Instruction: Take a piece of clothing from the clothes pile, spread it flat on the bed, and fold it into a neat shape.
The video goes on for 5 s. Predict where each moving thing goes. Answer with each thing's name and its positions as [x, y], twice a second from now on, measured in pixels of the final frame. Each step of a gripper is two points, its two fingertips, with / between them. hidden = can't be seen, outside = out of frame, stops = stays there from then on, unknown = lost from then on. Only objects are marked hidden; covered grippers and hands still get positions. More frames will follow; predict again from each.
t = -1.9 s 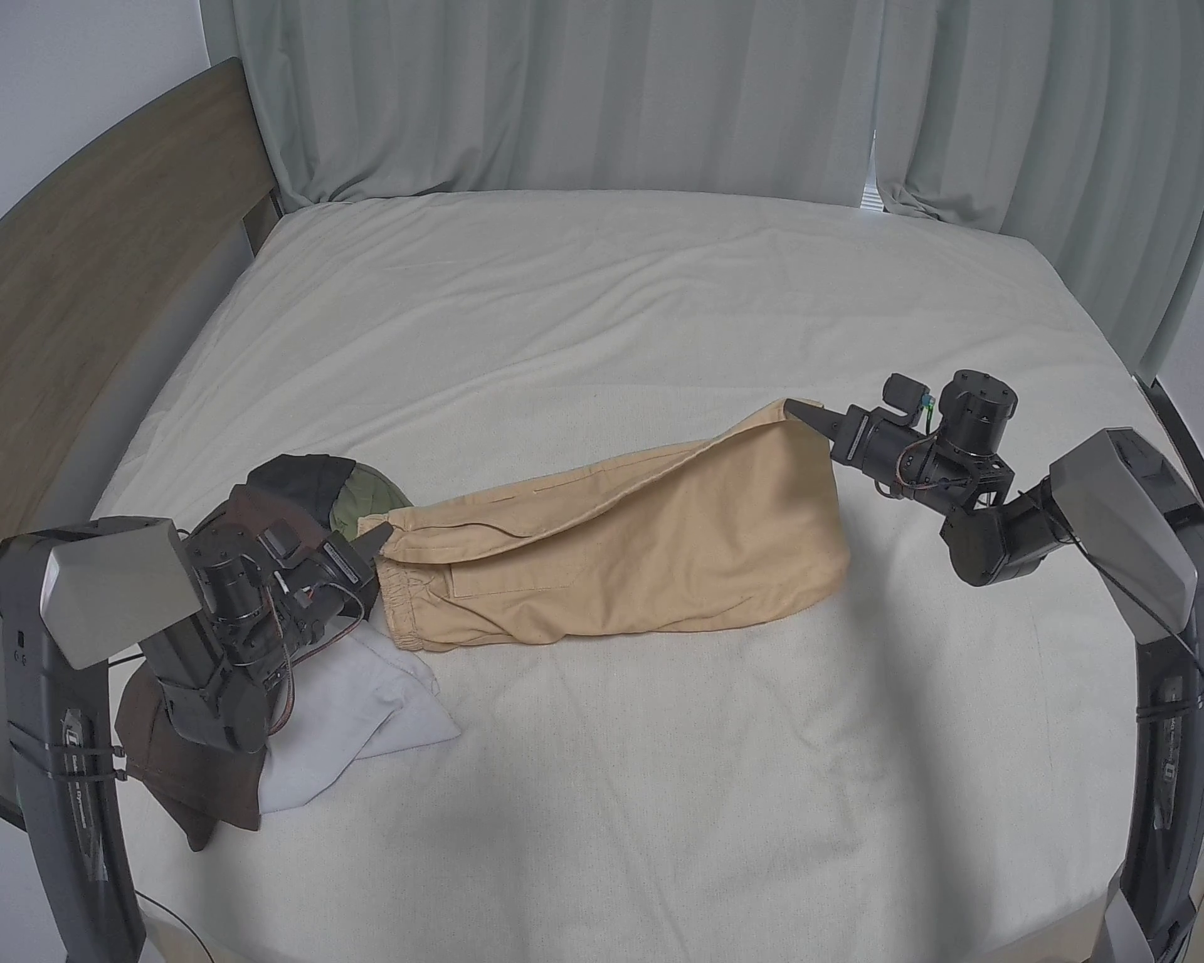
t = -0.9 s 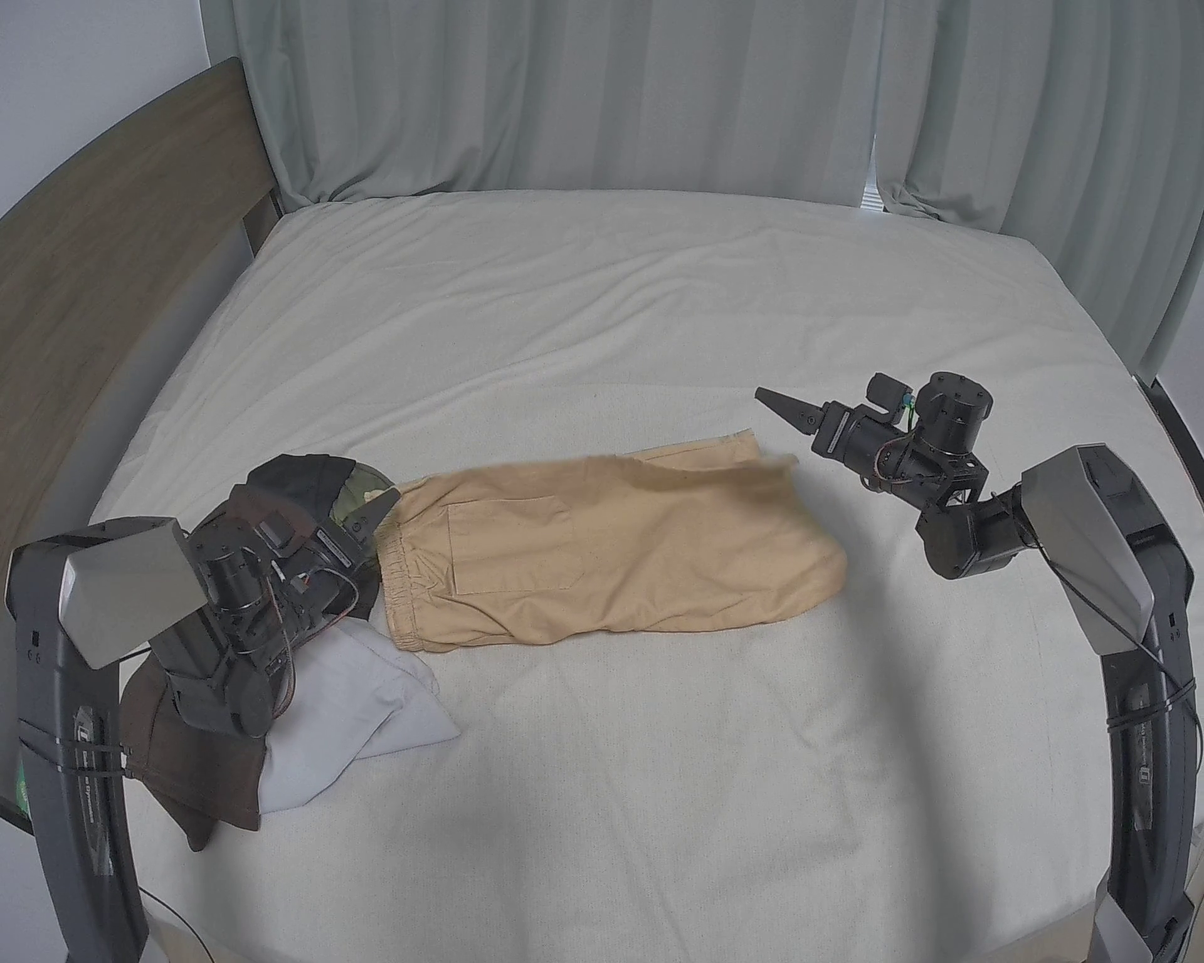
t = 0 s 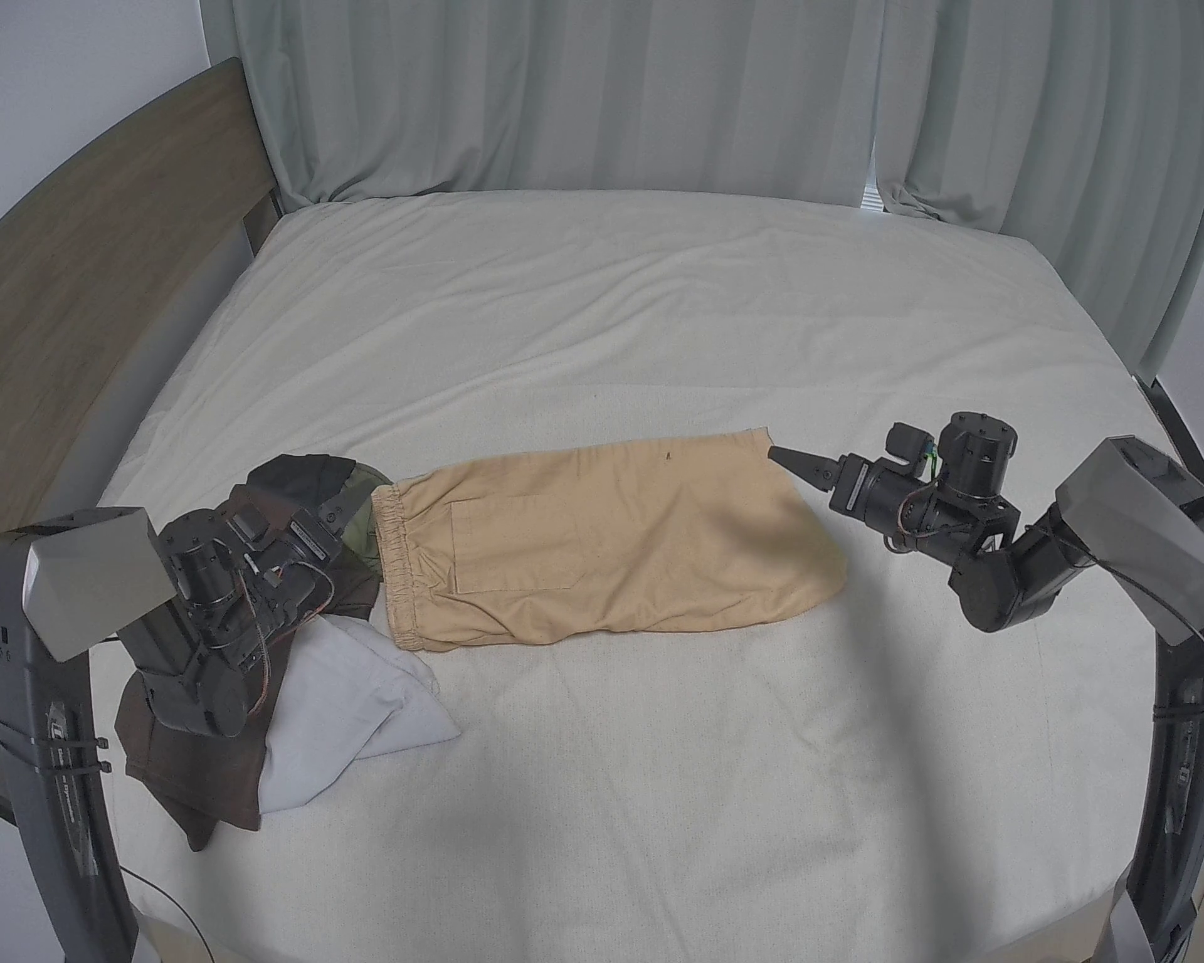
tan shorts: [604, 540] [604, 540] [604, 540] [604, 540] [604, 540] [604, 540] [604, 540] [606, 542] [609, 547] [628, 574] [666, 624]
robot's left gripper: [337, 527]/[369, 484] [337, 525]/[383, 498] [332, 540]/[392, 537] [324, 520]/[386, 517] [325, 498]/[388, 497] [323, 486]/[387, 485] stops
robot's right gripper: [774, 449]/[819, 466] [783, 508]/[827, 523] [771, 556]/[816, 571] [765, 584]/[810, 599] [744, 600]/[791, 620] [698, 578]/[745, 602] [678, 573]/[723, 599] [700, 595]/[702, 596] [704, 600]/[707, 601] [729, 621]/[733, 622] [773, 685]/[776, 686]

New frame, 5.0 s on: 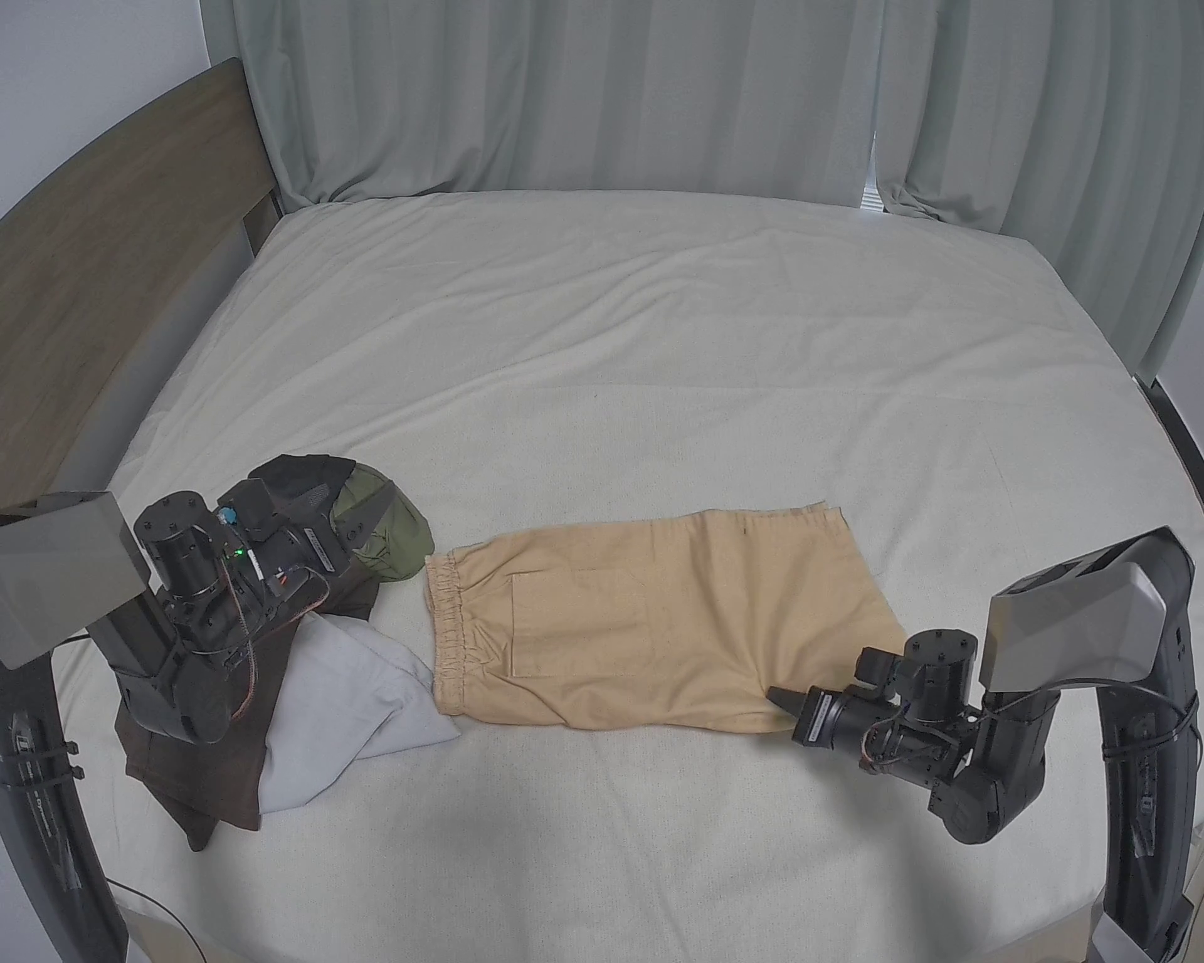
tan shorts: [666, 624] [678, 637] [690, 650] stops
robot's left gripper: [325, 488]/[389, 486] [335, 494]/[396, 490] [350, 504]/[411, 504] [389, 530]/[441, 544] [403, 558]/[452, 575] [411, 591]/[459, 607] [435, 636]/[483, 650] [449, 668]/[497, 680] [467, 686]/[516, 691] [488, 684]/[530, 664] [492, 671]/[535, 650]
robot's right gripper: [773, 685]/[776, 686] [795, 722]/[799, 722] [770, 729]/[812, 730] [739, 796]/[799, 783] [715, 725]/[769, 704] [745, 649]/[787, 623] [750, 644]/[793, 619] [746, 650]/[789, 624] [742, 653]/[785, 627] stops

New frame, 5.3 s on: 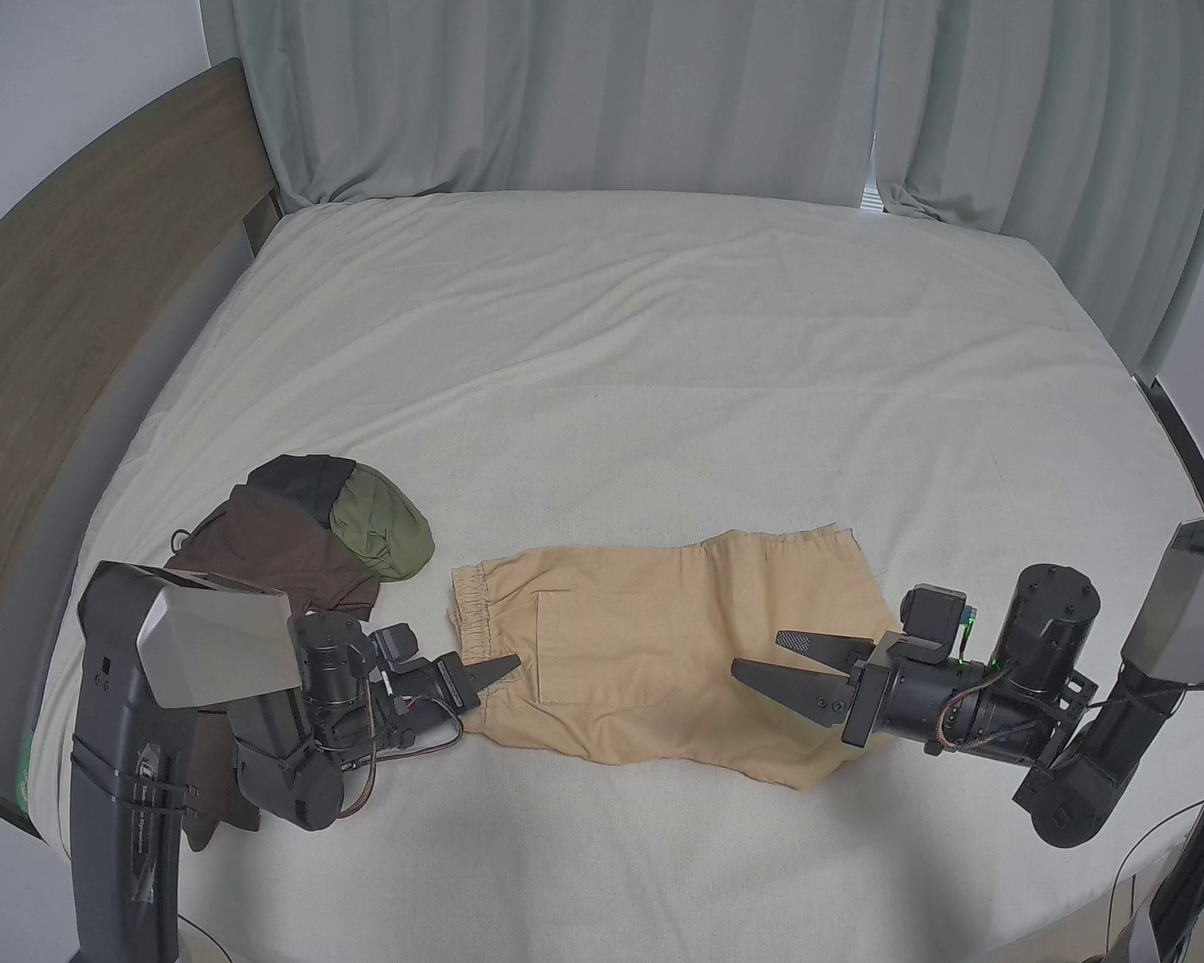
tan shorts: [694, 653] [674, 646] [653, 639] [624, 637] [593, 637] [561, 636] [553, 638] [573, 641] [606, 646] [637, 653] [654, 656]
robot's left gripper: [510, 662]/[516, 659] [491, 641]/[497, 637] [467, 621]/[473, 617] [409, 591]/[414, 587] [377, 587]/[381, 584] [354, 589]/[358, 586] [347, 597]/[351, 594] [401, 586]/[406, 584] [488, 583]/[494, 581] [555, 602]/[562, 601] [615, 610]/[621, 608]
robot's right gripper: [737, 660]/[782, 632] [739, 660]/[784, 633] [737, 666]/[783, 638] [732, 673]/[778, 643] [730, 675]/[777, 644] [727, 677]/[774, 645] [723, 679]/[771, 647] [727, 673]/[774, 642] [765, 635]/[810, 612] [789, 609]/[836, 587] [800, 595]/[846, 577]

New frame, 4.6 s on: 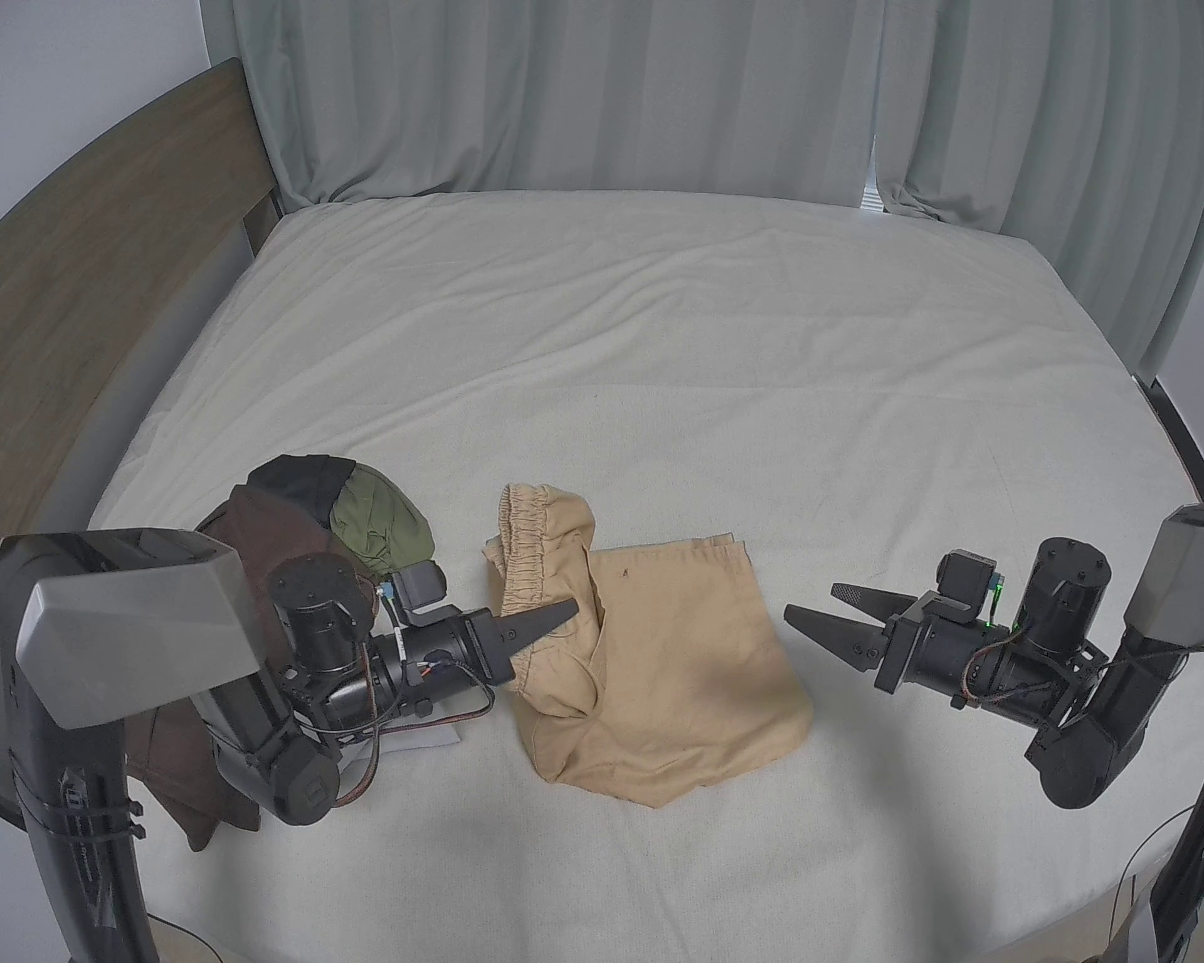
tan shorts: [643, 655] [657, 656] [664, 660] [669, 663] stops
robot's left gripper: [565, 605]/[572, 604] [624, 610]/[631, 609] [671, 622]/[678, 621] [676, 627]/[683, 625] [657, 631]/[708, 622] [594, 595]/[642, 589] [439, 558]/[470, 559] [363, 528]/[409, 571] [366, 556]/[415, 614] stops
robot's right gripper: [790, 606]/[837, 585] [803, 592]/[849, 575] [808, 589]/[854, 572] [808, 589]/[854, 572] [807, 590]/[854, 573] [800, 604]/[847, 587] [788, 616]/[835, 596] [785, 634]/[833, 616] [777, 701]/[828, 689] [762, 740]/[812, 735] [711, 717]/[761, 725]

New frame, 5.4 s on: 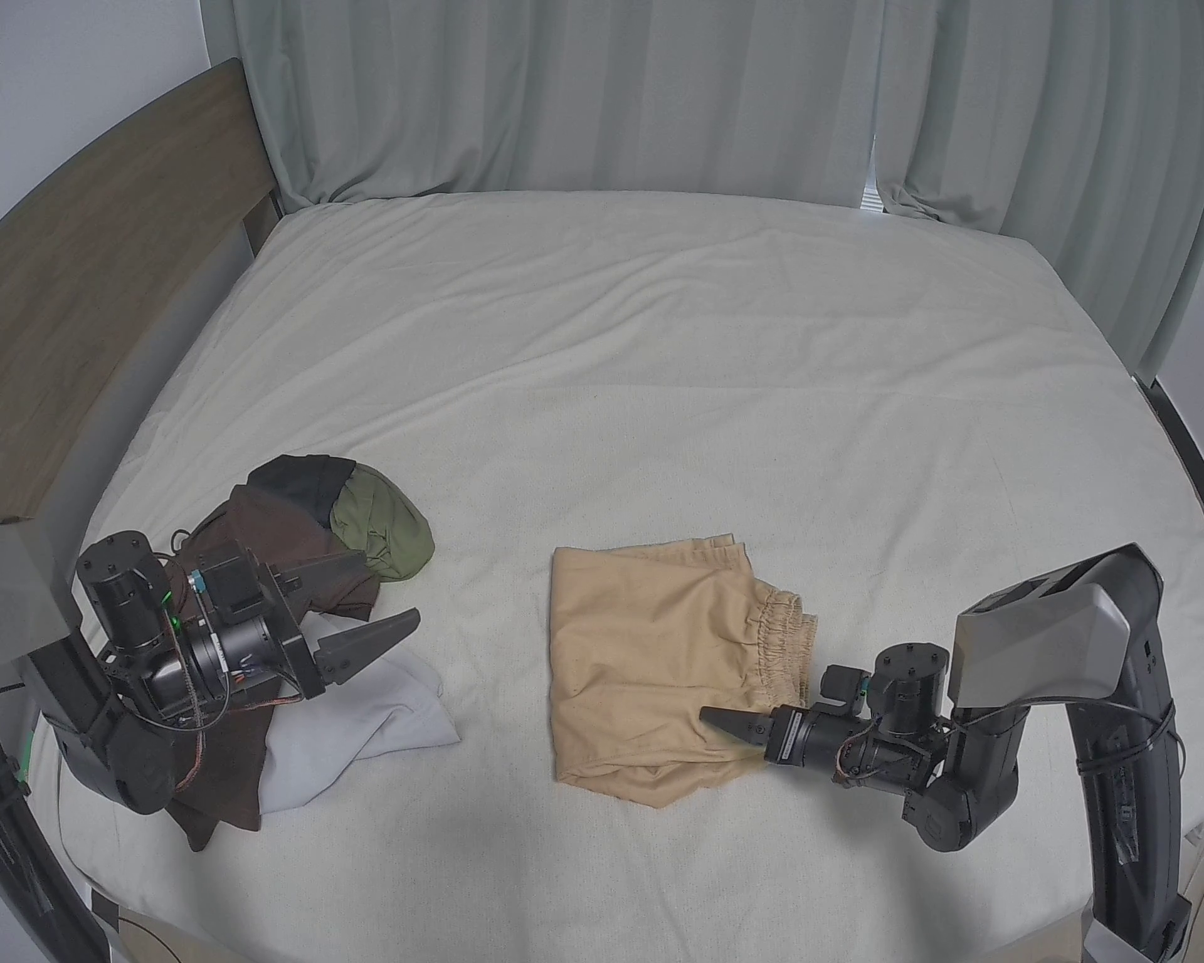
tan shorts: [674, 668] [672, 664] [658, 647] [652, 623] [656, 566] [668, 470] [668, 399] [672, 367] [658, 476] stops
robot's right gripper: [706, 707]/[756, 715] [727, 705]/[736, 706] [700, 648]/[708, 650] [694, 607]/[701, 609] [693, 525]/[699, 527] [711, 416]/[716, 421] [710, 349]/[716, 355] [705, 317]/[711, 323] [697, 447]/[703, 452] [700, 466]/[707, 470] [711, 468]/[717, 473]

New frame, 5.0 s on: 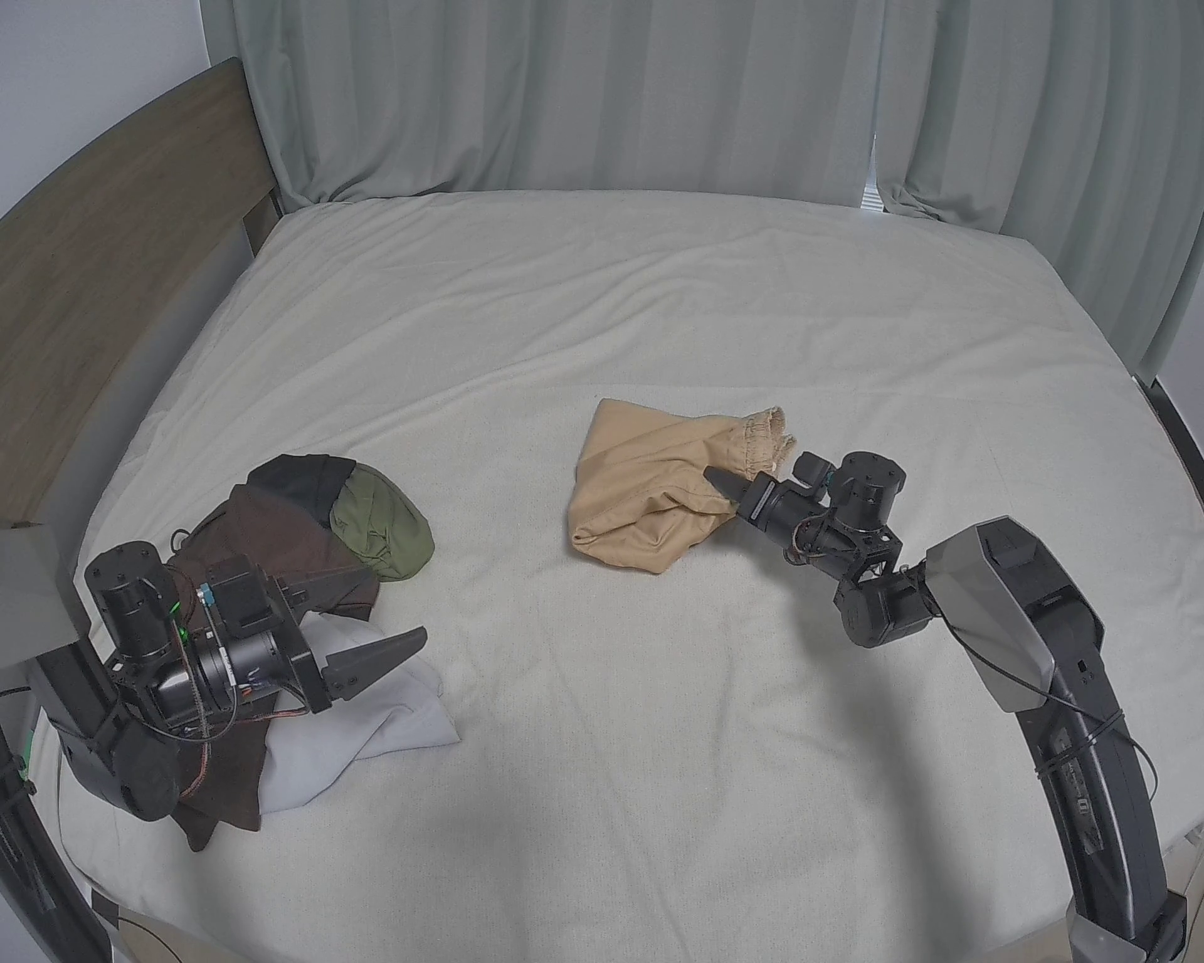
tan shorts: [666, 481] [669, 486] [671, 490] [674, 493] [677, 497] stops
robot's left gripper: [370, 570]/[420, 632] [371, 571]/[421, 634] [372, 570]/[423, 634] [374, 566]/[424, 631] [373, 562]/[424, 628] [375, 564]/[425, 630] [418, 559]/[453, 614] [559, 654]/[607, 800] [302, 616]/[294, 855] [113, 723]/[136, 894] [102, 819]/[185, 909]
robot's right gripper: [711, 468]/[717, 473] [716, 492]/[723, 496] [703, 481]/[741, 499] [761, 447]/[801, 469] [741, 399]/[783, 422] [703, 489]/[747, 504] [726, 423]/[775, 442] [918, 319]/[983, 329] outside [1187, 727]/outside [1133, 804]/[1195, 762]

